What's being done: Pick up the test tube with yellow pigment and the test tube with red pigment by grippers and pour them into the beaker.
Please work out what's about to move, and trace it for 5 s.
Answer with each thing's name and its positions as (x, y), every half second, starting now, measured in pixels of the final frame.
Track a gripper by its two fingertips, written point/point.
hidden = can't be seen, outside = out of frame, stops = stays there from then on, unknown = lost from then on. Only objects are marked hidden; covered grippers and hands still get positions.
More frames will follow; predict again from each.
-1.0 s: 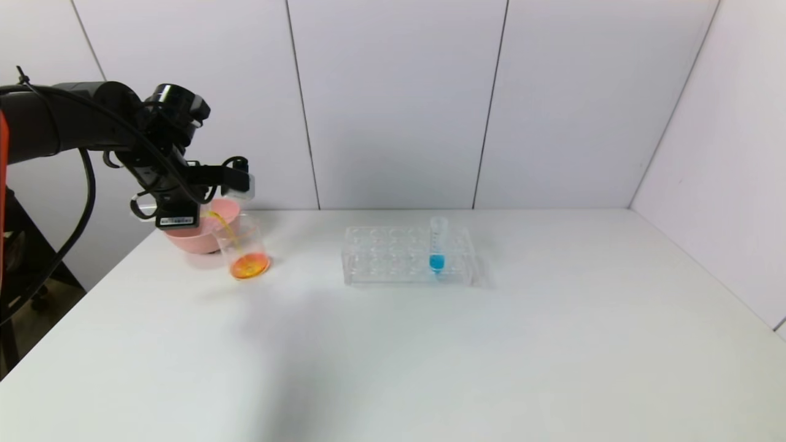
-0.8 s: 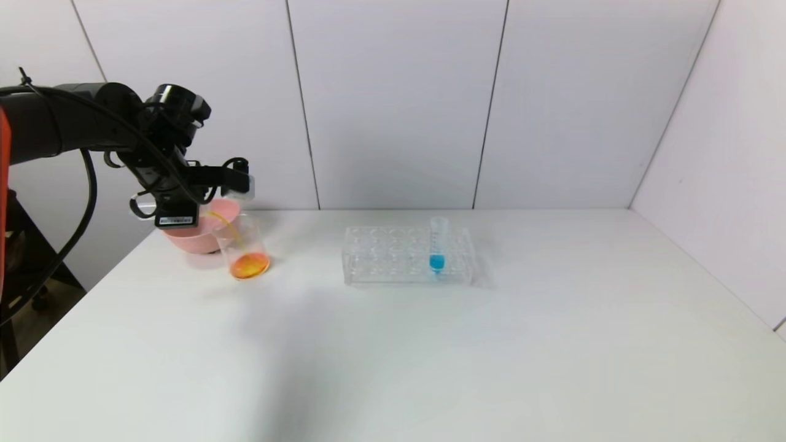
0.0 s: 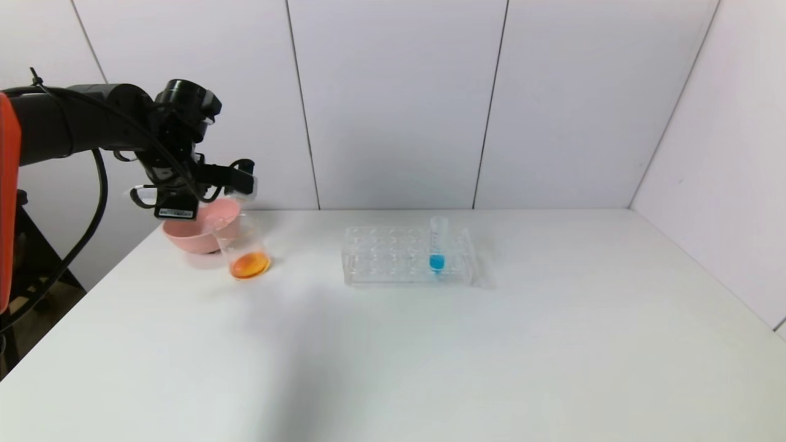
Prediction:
clear test tube with yellow pigment: (171, 201) (180, 199) (193, 196) (193, 165) (177, 141) (182, 175) (193, 199) (202, 207) (209, 214) (212, 220) (214, 220)
robot's left gripper: (188, 194)/(186, 206) (195, 194)/(193, 206) (212, 184)/(215, 194) (211, 144)/(220, 150) (148, 112)/(162, 111) (159, 156)/(172, 154) (175, 182)/(187, 180) (185, 184)/(197, 181) (176, 187)/(213, 179) (171, 187)/(220, 177) (155, 145)/(209, 141)

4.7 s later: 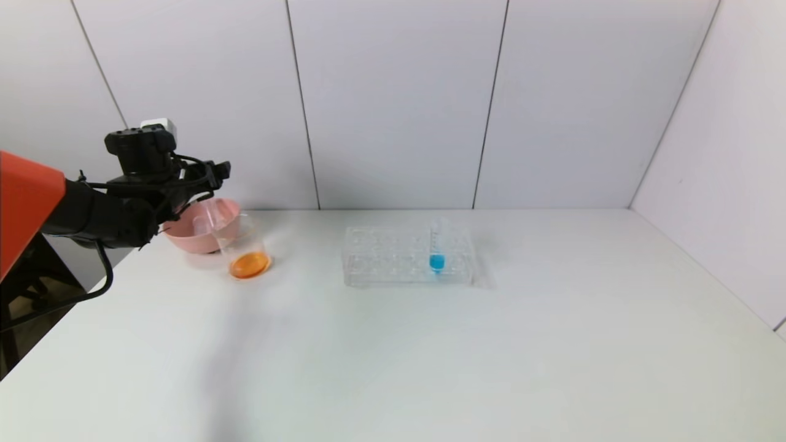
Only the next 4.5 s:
robot's left gripper: (173, 173)/(222, 164) (113, 112)/(176, 111) outside/(9, 1) outside outside outside outside outside outside outside

